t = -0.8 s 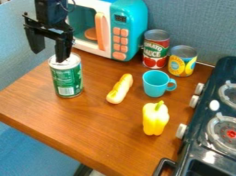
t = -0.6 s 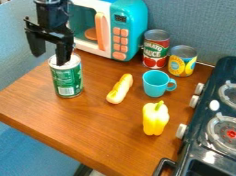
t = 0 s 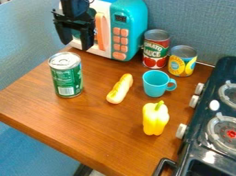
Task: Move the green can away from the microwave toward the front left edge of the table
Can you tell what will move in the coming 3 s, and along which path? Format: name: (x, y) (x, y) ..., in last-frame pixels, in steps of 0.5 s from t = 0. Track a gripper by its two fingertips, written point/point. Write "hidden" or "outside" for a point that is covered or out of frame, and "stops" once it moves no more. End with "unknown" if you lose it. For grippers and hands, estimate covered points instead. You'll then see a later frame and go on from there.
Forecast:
green can: (66, 75) (65, 77) (56, 84) (47, 92) (44, 94) stops
black robot gripper: (67, 44)/(86, 50) (67, 47)/(85, 53) (58, 62)/(77, 68) (49, 76)/(68, 83) (55, 59)/(74, 66) (68, 41)/(87, 47) (88, 43)/(107, 50)

